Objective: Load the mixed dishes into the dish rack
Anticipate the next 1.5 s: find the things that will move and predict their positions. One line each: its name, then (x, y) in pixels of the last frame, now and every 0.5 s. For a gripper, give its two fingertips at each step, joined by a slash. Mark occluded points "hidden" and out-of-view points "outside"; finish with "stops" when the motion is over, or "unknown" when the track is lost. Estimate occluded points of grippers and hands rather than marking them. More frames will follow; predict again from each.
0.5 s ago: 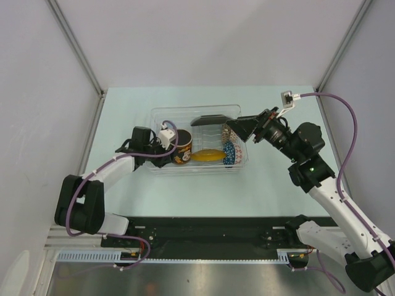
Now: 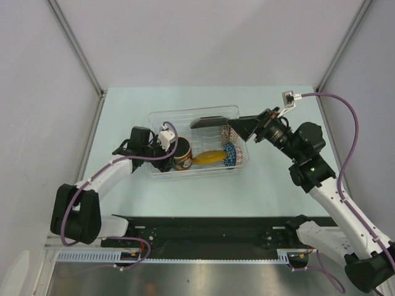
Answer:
robot's left gripper: (166, 156)/(174, 165) (165, 143)/(174, 152) (150, 130)/(164, 140) (143, 137)/(160, 146)
robot's right gripper: (229, 120)/(239, 117) (228, 124)/(242, 123) (224, 150)/(244, 147) (225, 156)/(246, 151)

